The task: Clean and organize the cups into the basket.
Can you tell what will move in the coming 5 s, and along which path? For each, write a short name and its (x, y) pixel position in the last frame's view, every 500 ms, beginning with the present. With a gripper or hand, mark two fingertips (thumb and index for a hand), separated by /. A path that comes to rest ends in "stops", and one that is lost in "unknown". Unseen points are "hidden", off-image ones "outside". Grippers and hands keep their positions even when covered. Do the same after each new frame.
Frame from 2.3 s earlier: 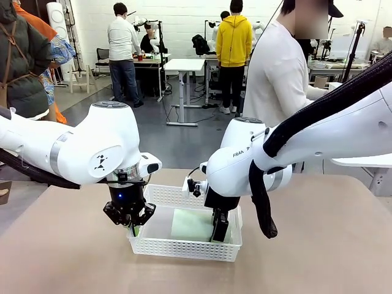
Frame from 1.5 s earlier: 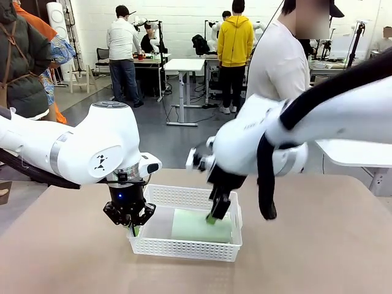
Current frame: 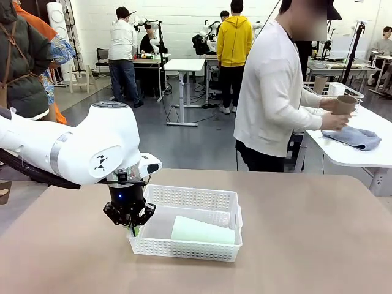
brown cup: (343, 111) (325, 180) (327, 204) (333, 212) stops
brown cup: (319, 88) hidden hidden hidden (319, 88) (320, 88) (321, 88) (328, 96) (335, 104) stops
blue cloth: (353, 138) (353, 138) (353, 138) (353, 138) (353, 138) (350, 137) (347, 136) (344, 136) (342, 136) (338, 115) (336, 110)
hand on the left: (350, 116)/(349, 121) (318, 175)/(319, 188) (315, 191)/(306, 206) (329, 167)/(320, 178) (347, 128)/(350, 134) (348, 132)/(352, 137) (346, 133)/(353, 137) (346, 132)/(353, 136) (347, 131)/(353, 135) (349, 111)/(354, 112) (337, 101)/(345, 101)
hand on the right: (339, 102)/(353, 108) (337, 122)/(349, 123) (338, 125)/(349, 125) (339, 125)/(350, 125) outside outside outside outside (334, 99)/(338, 95) (335, 94)/(340, 92) (334, 90)/(339, 90)
robot's right gripper: outside outside outside outside outside outside outside (386, 228)/outside (364, 221)/(373, 242) (341, 223)/(348, 242) (332, 220)/(340, 240)

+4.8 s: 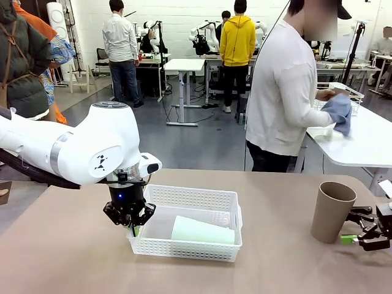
brown cup: (333, 212) (331, 212) (329, 212) (329, 211) (330, 205) (332, 189) (334, 173) (301, 168) (213, 185) (201, 194) (202, 200)
blue cloth: (337, 114) (335, 103) (334, 101) (330, 98) (330, 98) (333, 99) (336, 100) (334, 99) hidden (333, 107) hidden
hand on the left: (337, 106)/(344, 106) (337, 93)/(346, 94) (336, 90)/(344, 93) (332, 86)/(339, 88) (331, 86)/(339, 88) (335, 87)/(344, 90) (339, 89)/(349, 91) (336, 87)/(345, 91) outside outside outside
hand on the right: (335, 92)/(340, 91) (331, 87)/(338, 88) (332, 88)/(339, 88) outside outside outside outside (327, 85)/(334, 85) outside outside outside
robot's right gripper: (334, 220)/(341, 240) (327, 222)/(335, 241) (317, 218)/(324, 236) (310, 225)/(312, 229) (312, 219)/(318, 234) (315, 183)/(324, 199) (316, 178)/(325, 194) (293, 181)/(302, 197) (216, 201)/(220, 218) (213, 202)/(216, 217) (220, 196)/(223, 211)

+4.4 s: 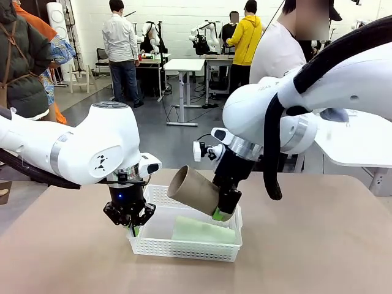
brown cup: (201, 193) (202, 199) (203, 204) (204, 209) (205, 211) stops
brown cup: hidden hidden hidden hidden hidden hidden hidden hidden (338, 107) (337, 169) (336, 207)
blue cloth: (333, 107) hidden hidden hidden (337, 111) hidden hidden hidden (348, 145) stops
hand on the left: outside outside outside outside outside outside outside outside (343, 112)/(341, 119) (332, 171)/(332, 182) (328, 185)/(328, 198)
hand on the right: outside outside outside outside outside outside outside outside (335, 92)/(353, 101) (350, 114)/(364, 118) (349, 127)/(361, 129)
robot's right gripper: (212, 204)/(215, 220) (221, 196)/(224, 211) (215, 199)/(218, 214) (215, 197)/(218, 214) (211, 180)/(212, 196) (261, 150)/(269, 167) (346, 162)/(363, 181) (379, 177)/outside (391, 179)/outside stops

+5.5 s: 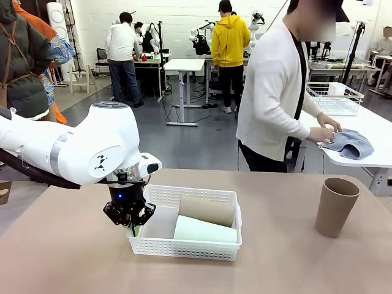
brown cup: (336, 207) (336, 207) (336, 207) (336, 207) (336, 207) (336, 207) (336, 207) (334, 208) (334, 197) (337, 145) (337, 145)
blue cloth: (348, 144) (334, 138) (361, 103) (359, 123) (348, 135) (348, 135) (348, 135) (348, 130) (355, 139) (355, 142) (351, 140)
hand on the left: (334, 130)/(333, 140) (326, 137)/(328, 144) (390, 88)/(391, 91) (360, 120)/(362, 126) (374, 131)/(376, 136) (385, 135)/(387, 140) (344, 125)/(347, 129) (359, 111)/(361, 116) (376, 140)/(374, 143) outside outside
hand on the right: (325, 129)/(337, 132) (308, 126)/(312, 125) (365, 72)/(369, 68) (325, 104)/(329, 100) (337, 110)/(341, 110) outside (320, 124)/(324, 121) (323, 114)/(328, 113) (342, 137)/(350, 136) outside outside
robot's right gripper: (390, 185)/outside (389, 218)/outside (374, 219)/(386, 240) (351, 212)/(360, 232) (342, 211)/(349, 229) (334, 214)/(341, 231) (324, 216)/(332, 233) (318, 221)/(321, 227) (318, 209)/(325, 222) (323, 164)/(329, 173) (324, 164)/(329, 173)

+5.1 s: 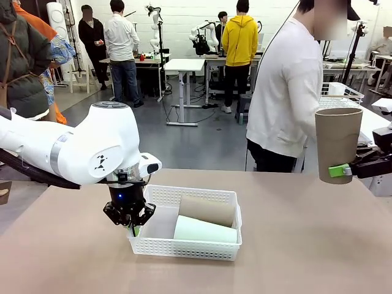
brown cup: (337, 145) (299, 158) (219, 187) (210, 189) (212, 201) (210, 204) (208, 207) stops
robot's right gripper: (324, 163)/(330, 172) (289, 170)/(296, 183) (230, 201)/(233, 216) (223, 198)/(224, 213) (225, 207)/(226, 222) (224, 207)/(226, 226) (220, 196)/(221, 214) (258, 152)/(264, 167) (346, 156)/(363, 171) (381, 170)/outside (377, 166)/outside

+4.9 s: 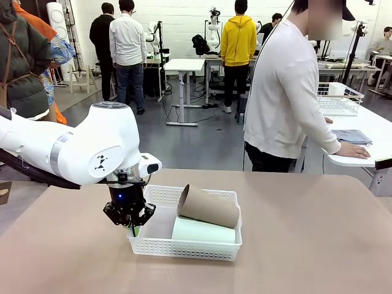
white plastic basket: (186, 223) (186, 223) (186, 223) (186, 223) (186, 223) (186, 223) (186, 223) (152, 210) (109, 202) (80, 199) (79, 202)
mint green cup: (203, 233) (203, 233) (203, 233) (203, 233) (203, 233) (203, 233) (203, 233) (169, 223) (125, 214) (93, 210) (91, 211)
brown cup: (206, 211) (206, 211) (206, 211) (206, 211) (206, 211) (206, 211) (206, 211) (175, 201) (134, 194) (105, 191) (104, 191)
brown cup: (208, 207) (208, 207) (208, 207) (208, 207) (208, 207) (208, 207) (208, 207) (175, 197) (133, 189) (104, 185) (101, 187)
robot's left gripper: (135, 234)/(133, 234) (135, 234)/(133, 234) (135, 234)/(133, 234) (135, 234)/(133, 234) (135, 234)/(133, 234) (135, 234)/(134, 234) (135, 234)/(134, 234) (123, 227)/(121, 227) (44, 205)/(42, 205) (29, 204)/(27, 204) (37, 203)/(15, 202)
robot's right gripper: (378, 167)/outside (379, 166)/outside (379, 166)/outside (389, 168)/outside outside outside outside stops

